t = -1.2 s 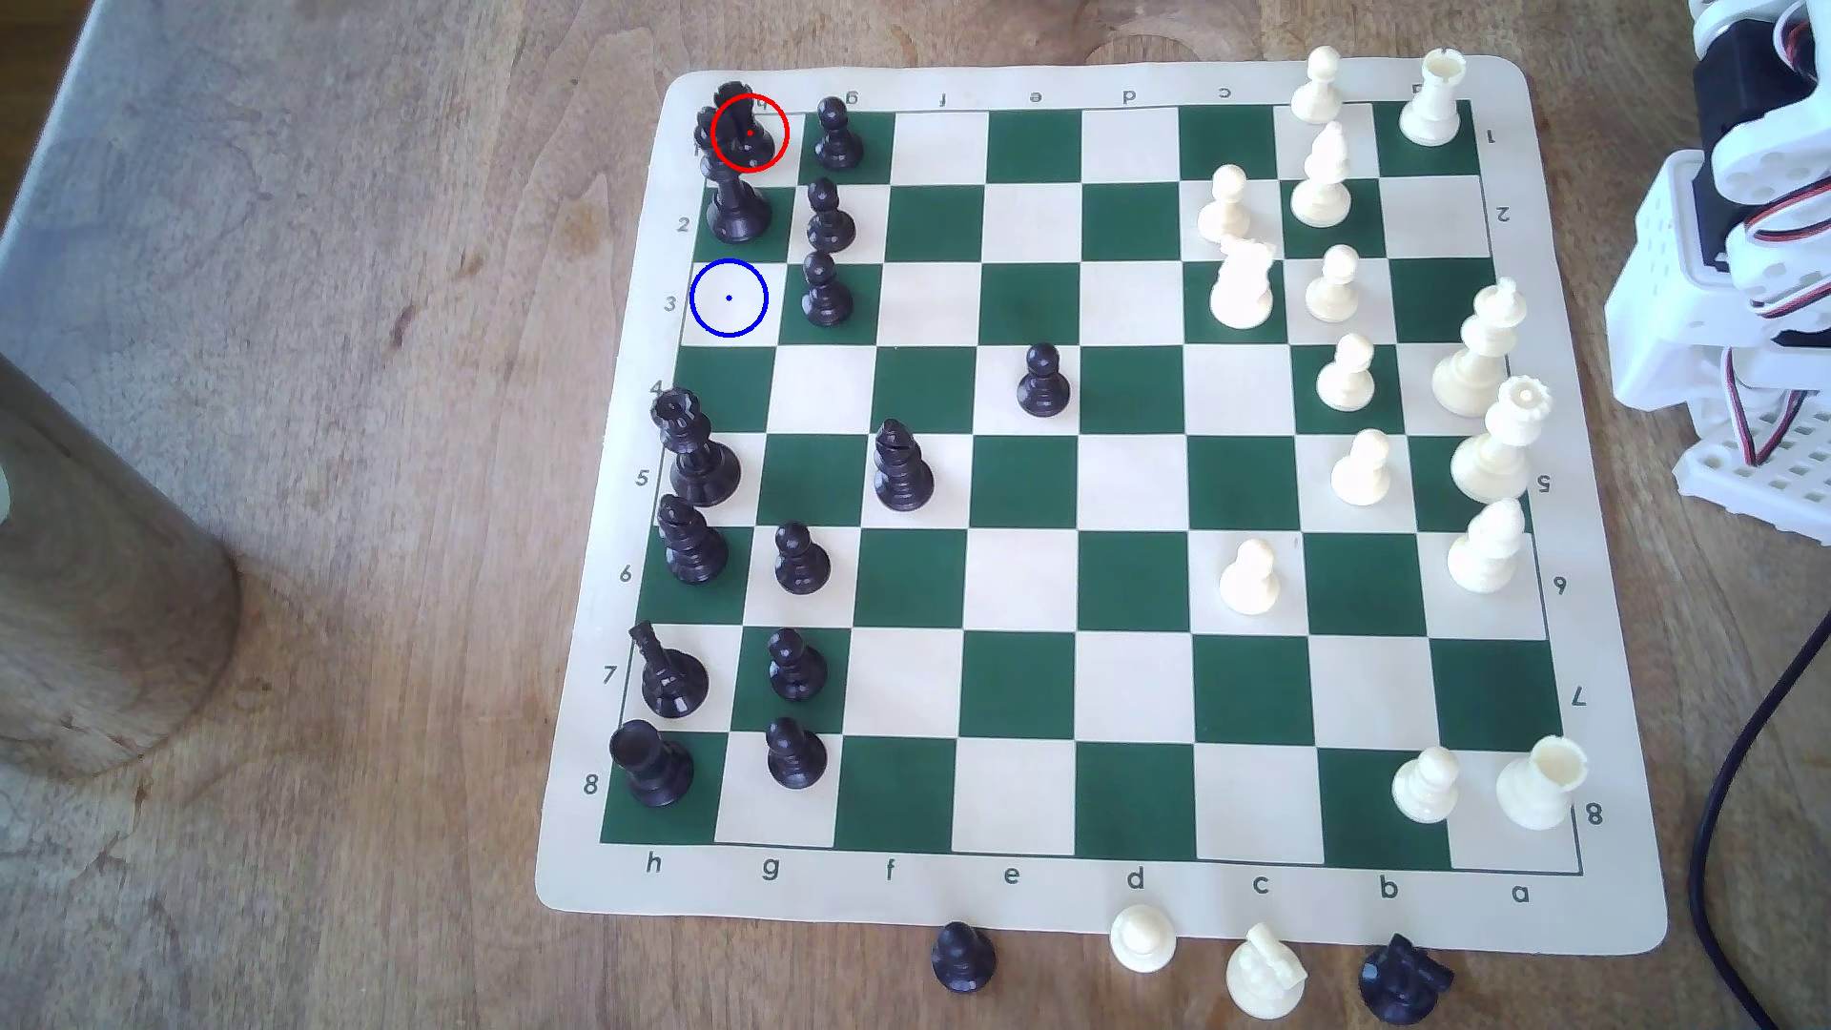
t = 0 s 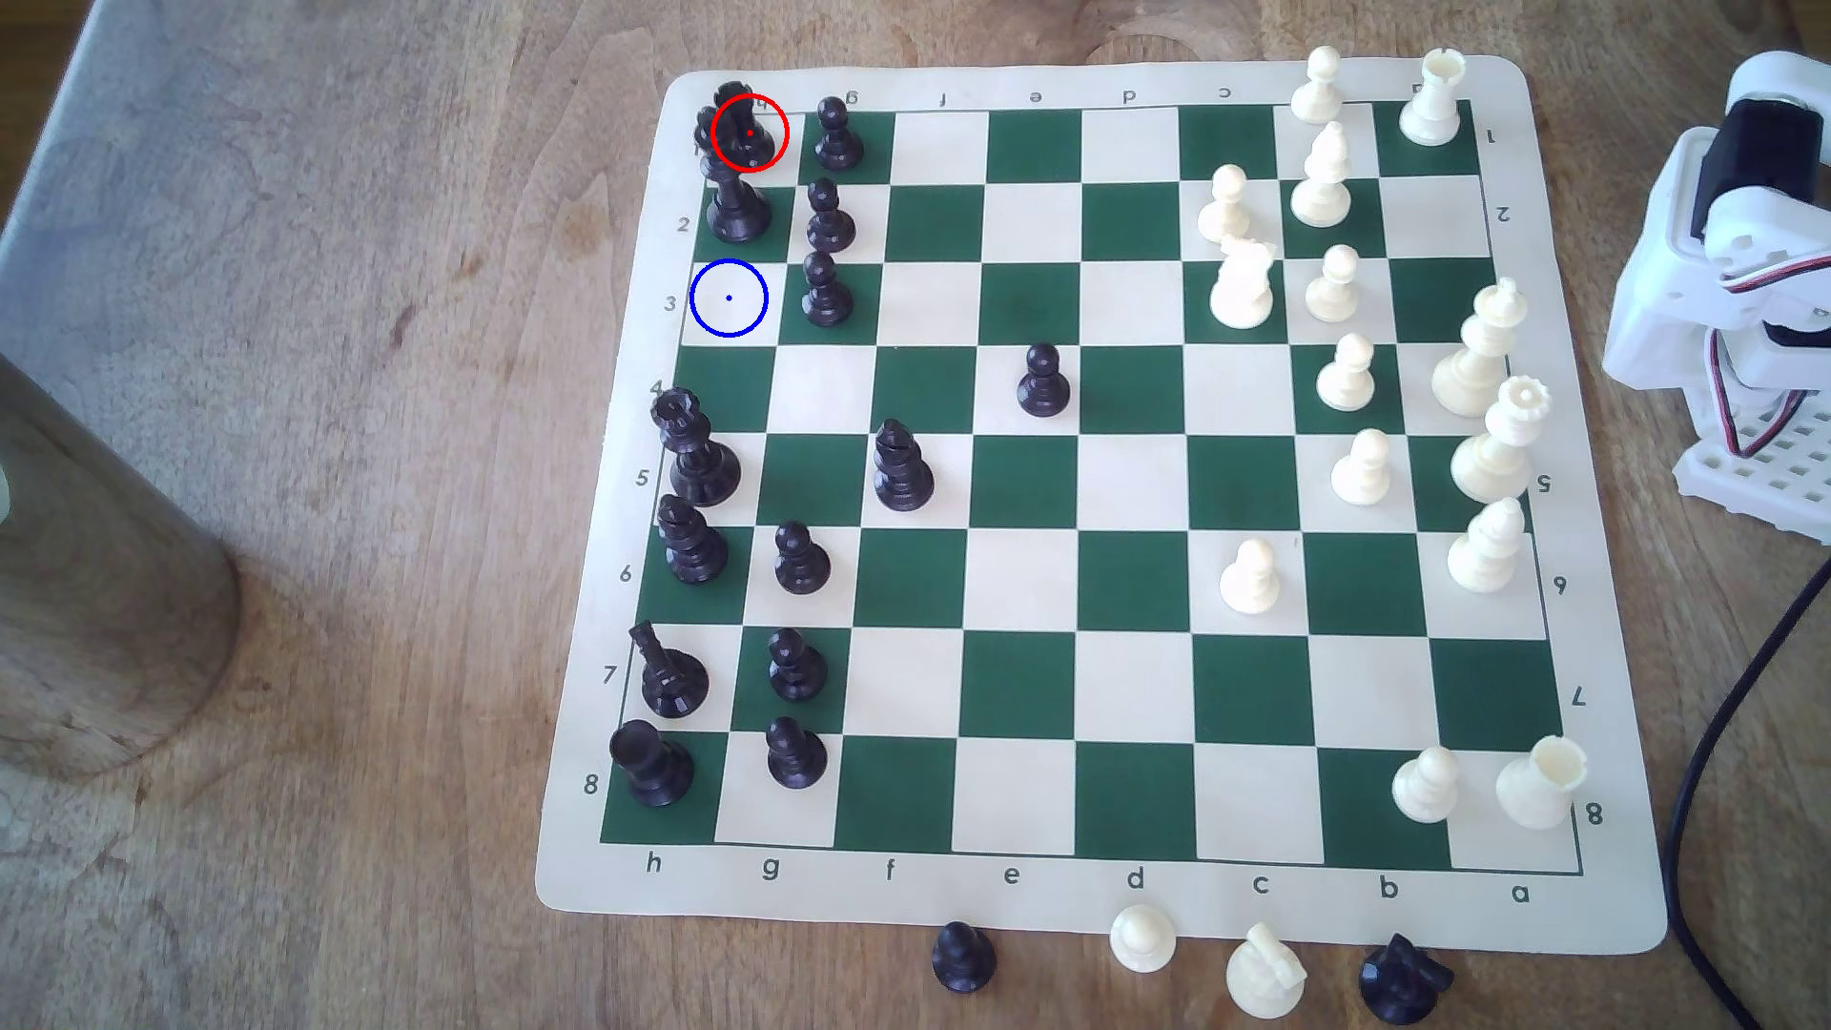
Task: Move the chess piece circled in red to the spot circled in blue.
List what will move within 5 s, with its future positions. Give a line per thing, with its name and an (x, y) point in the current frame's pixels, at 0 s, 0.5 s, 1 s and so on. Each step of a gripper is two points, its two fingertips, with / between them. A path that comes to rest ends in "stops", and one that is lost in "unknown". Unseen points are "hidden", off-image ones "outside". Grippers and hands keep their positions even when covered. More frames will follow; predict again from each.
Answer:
black chess rook: (741, 126) (741, 126) (741, 126) (741, 126) (741, 126) (741, 126) (741, 126) (741, 126) (741, 126) (741, 126) (727, 82)
gripper: outside outside outside outside outside (691, 65)/(703, 51) (701, 87)/(722, 63) (717, 104)/(739, 79) (708, 115)/(729, 89) (709, 114)/(720, 100) (690, 87)/(701, 72)

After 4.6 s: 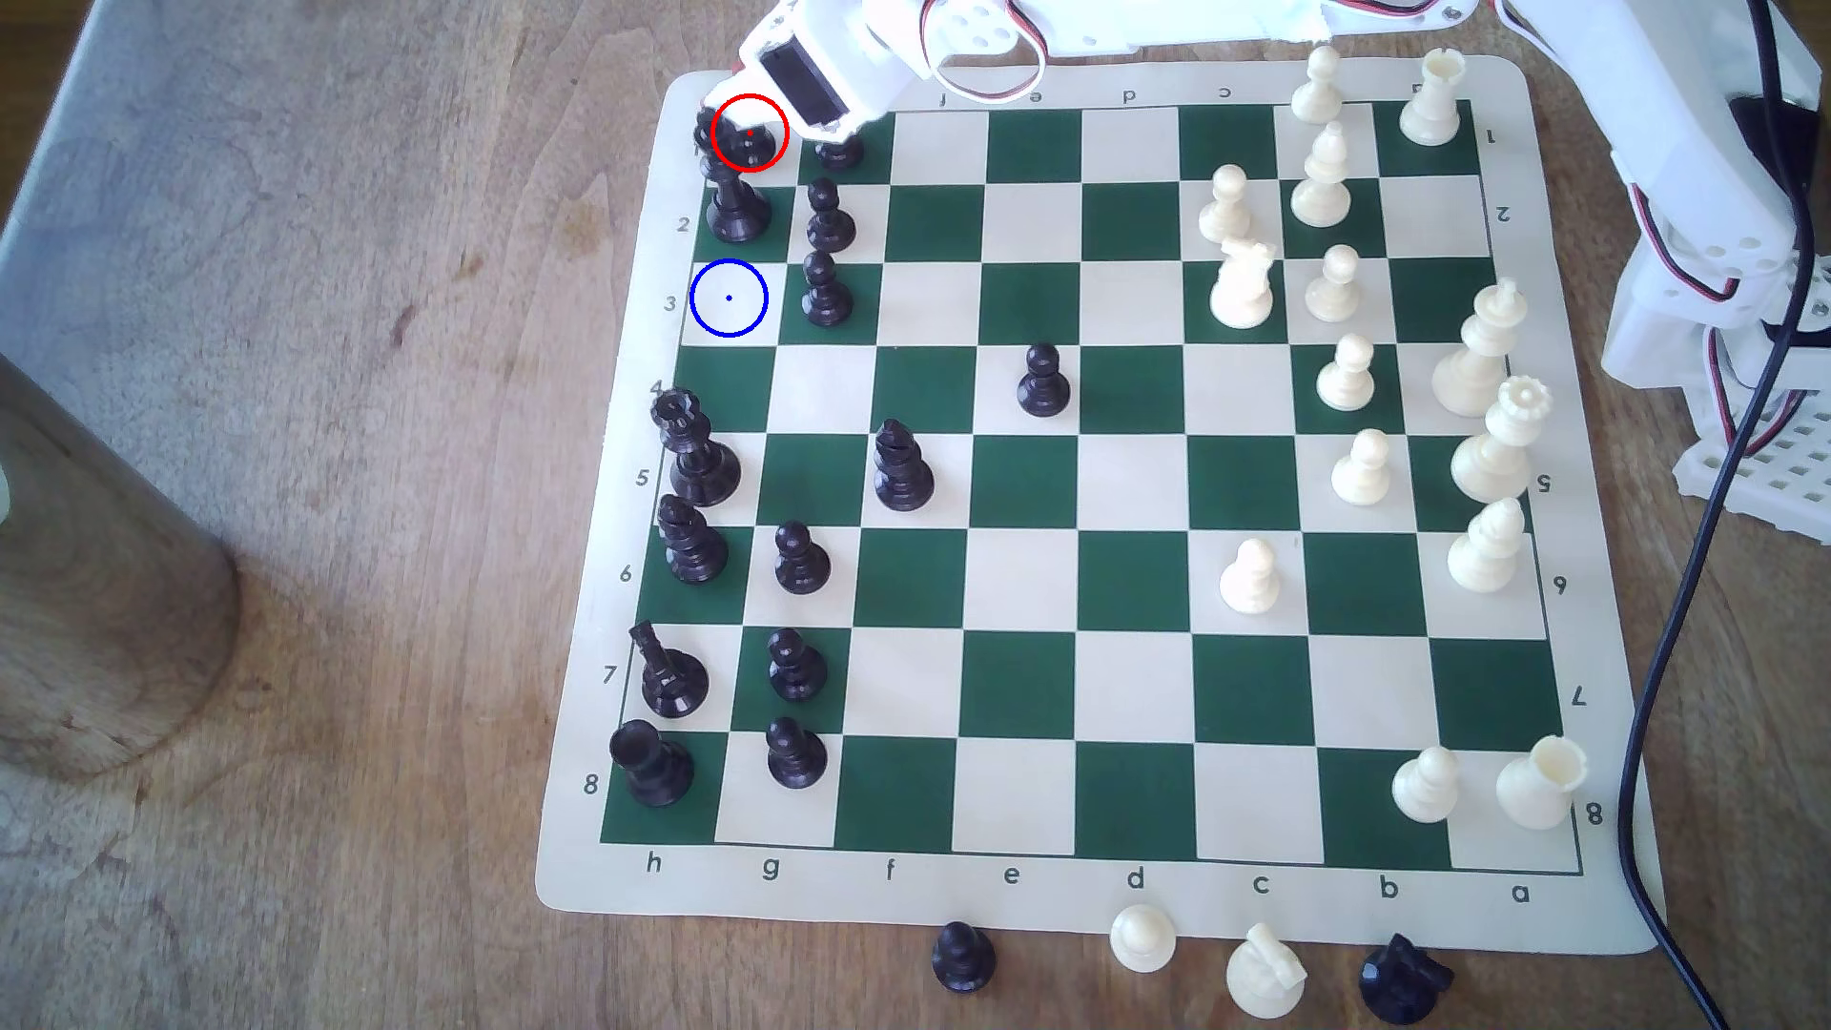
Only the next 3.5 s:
black chess rook: (741, 126) (724, 71) (718, 45) (727, 106) (732, 211) (715, 251) (719, 270) (721, 275)
gripper: (709, 114)/(720, 100) (692, 57)/(704, 43) outside (701, 115)/(709, 95) (715, 223)/(722, 203) (678, 242)/(685, 222) (687, 271)/(693, 252) (682, 277)/(689, 258)

